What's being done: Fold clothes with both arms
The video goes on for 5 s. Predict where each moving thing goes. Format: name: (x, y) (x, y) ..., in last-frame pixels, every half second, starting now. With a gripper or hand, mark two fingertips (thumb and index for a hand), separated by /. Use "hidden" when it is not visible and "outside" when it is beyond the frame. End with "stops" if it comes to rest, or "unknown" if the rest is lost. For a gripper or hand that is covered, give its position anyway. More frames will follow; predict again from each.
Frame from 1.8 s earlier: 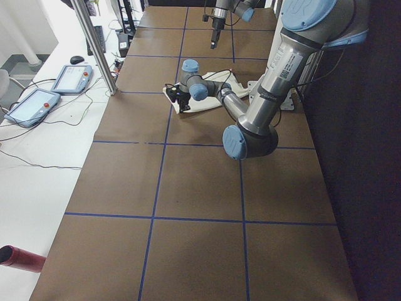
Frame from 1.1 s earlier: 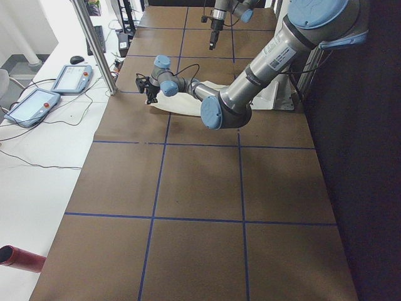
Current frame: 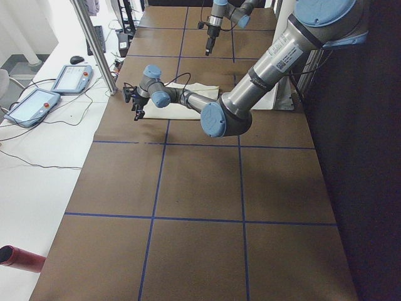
hand on the left: outside (55, 1)/(53, 3) (49, 3)/(46, 6) (41, 4)/(39, 7) (34, 3)/(33, 7) (28, 3)/(26, 7) (21, 3)/(19, 6) (15, 2)/(13, 6) (13, 5)/(11, 8) (17, 11)/(16, 15) (12, 11)/(10, 15)
hand on the right: outside outside outside outside outside outside outside outside (69, 13)/(72, 17) (67, 14)/(70, 18) (61, 17)/(64, 22)
robot's left gripper: (136, 120)/(134, 112) (147, 113)/(145, 101) (172, 95)/(170, 81) (179, 96)/(177, 82) (181, 98)/(179, 84) (182, 98)/(180, 84) (183, 97)/(181, 83) (185, 97)/(183, 83) (187, 97)/(184, 83) (210, 105)/(204, 92) (227, 111)/(219, 101)
robot's right gripper: (207, 56)/(210, 54) (202, 66)/(204, 62) (208, 77)/(208, 69) (211, 88)/(211, 78) (211, 91)/(210, 81) (211, 91)/(210, 81) (210, 89)/(209, 79) (207, 82)/(206, 72) (200, 75)/(199, 66) stops

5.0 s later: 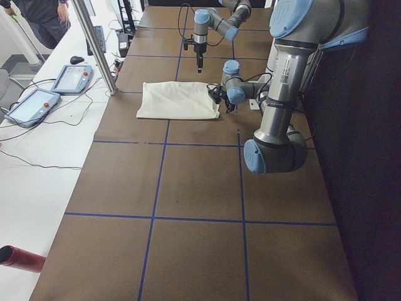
hand on the left: (12, 11)/(10, 15) (12, 12)/(10, 16) (12, 12)/(11, 16) (13, 10)/(12, 15) (14, 9)/(12, 13) (16, 8)/(15, 11) outside outside outside outside (23, 13)/(22, 17)
hand on the right: (60, 18)/(64, 22) (61, 16)/(64, 20) (60, 15)/(64, 19) (60, 15)/(64, 19) (59, 15)/(63, 19) (58, 15)/(63, 19) (57, 15)/(62, 19) (55, 15)/(60, 19) stops
robot's left gripper: (227, 112)/(219, 102) (223, 118)/(216, 110) (220, 120)/(213, 113) (219, 120)/(214, 114) (217, 119)/(215, 116) (216, 114)/(216, 114) stops
robot's right gripper: (200, 73)/(199, 66) (199, 73)/(198, 66) (199, 73)/(198, 66) (199, 73)/(198, 66) (199, 73)/(198, 66) (200, 73)/(199, 66) (207, 80)/(211, 73) (210, 87)/(217, 81) (212, 92)/(219, 85) (213, 93)/(220, 87) (214, 93)/(218, 89)

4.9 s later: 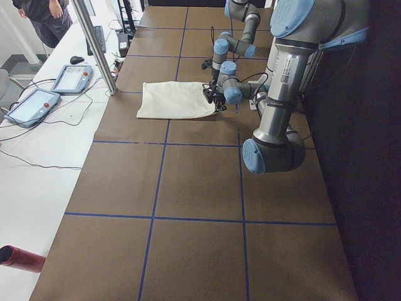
cream cloth garment: (179, 100) (179, 100) (179, 100) (182, 99) (191, 96) (196, 96) (196, 97) (188, 99) (185, 101) (182, 102) (181, 102)
hand on the left: (24, 13)/(24, 18) (17, 11)/(16, 15) (9, 9)/(8, 13) (3, 10)/(2, 14) (2, 17)/(1, 21) (2, 17)/(1, 22) (4, 19)/(4, 25) (8, 23)/(10, 29) (7, 22)/(8, 28) stops
hand on the right: (53, 14)/(58, 18) (56, 15)/(60, 20) (59, 17)/(62, 21) (62, 17)/(65, 22) stops
robot's left gripper: (217, 112)/(216, 111) (217, 112)/(216, 111) (217, 112)/(217, 111) (217, 109)/(217, 109) (232, 99)/(232, 99) (243, 89)/(243, 88) (223, 83)/(222, 83) (190, 90)/(189, 90) (173, 100)/(173, 100) (167, 105)/(167, 104) (167, 106)/(166, 105)
robot's right gripper: (214, 93)/(219, 88) (214, 93)/(218, 89) (214, 92)/(215, 90) (215, 89)/(216, 89) (229, 80)/(229, 80) (230, 78)/(230, 78) (208, 72)/(209, 72) (185, 78)/(185, 78) (172, 80)/(172, 80) (169, 83)/(170, 82) (168, 82)/(170, 81)

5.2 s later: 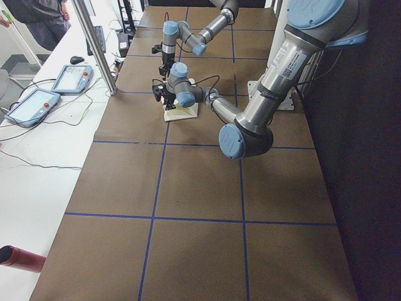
robot's left gripper: (166, 108)/(166, 106) (168, 112)/(165, 99) (179, 104)/(175, 90) (179, 108)/(176, 94) (180, 109)/(177, 95) (185, 108)/(182, 94) (194, 105)/(191, 91) (209, 105)/(206, 90) (214, 104)/(212, 89) (212, 110)/(211, 95) (179, 130)/(181, 114)
robot's right gripper: (165, 81)/(169, 79) (158, 74)/(166, 69) (154, 67)/(161, 63) (155, 66)/(162, 61) (155, 64)/(162, 59) (155, 63)/(162, 59) (154, 63)/(161, 59) (154, 63)/(161, 59) (154, 61)/(161, 57) (157, 53)/(162, 48) (165, 32)/(167, 25)

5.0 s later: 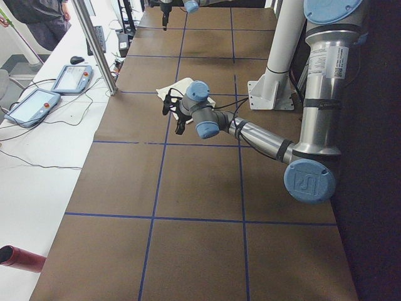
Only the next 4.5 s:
hand on the right: (64, 16)/(67, 21) (64, 16)/(67, 20) (64, 16)/(68, 20) (65, 16)/(68, 20) (65, 16)/(68, 21) (65, 16)/(68, 21) (64, 17)/(67, 22) (64, 17)/(67, 22) (63, 18)/(66, 23) (56, 21)/(61, 26)
robot's left gripper: (176, 133)/(179, 117) (150, 174)/(160, 158) (162, 210)/(174, 190) (168, 227)/(178, 206) (180, 219)/(186, 197) (182, 220)/(188, 198) (182, 220)/(188, 197) (183, 220)/(186, 198) stops
robot's right gripper: (166, 30)/(167, 23) (180, 11)/(178, 5) (191, 7)/(189, 2) (192, 6)/(190, 1) (193, 6)/(191, 1) (196, 7)/(195, 2) stops

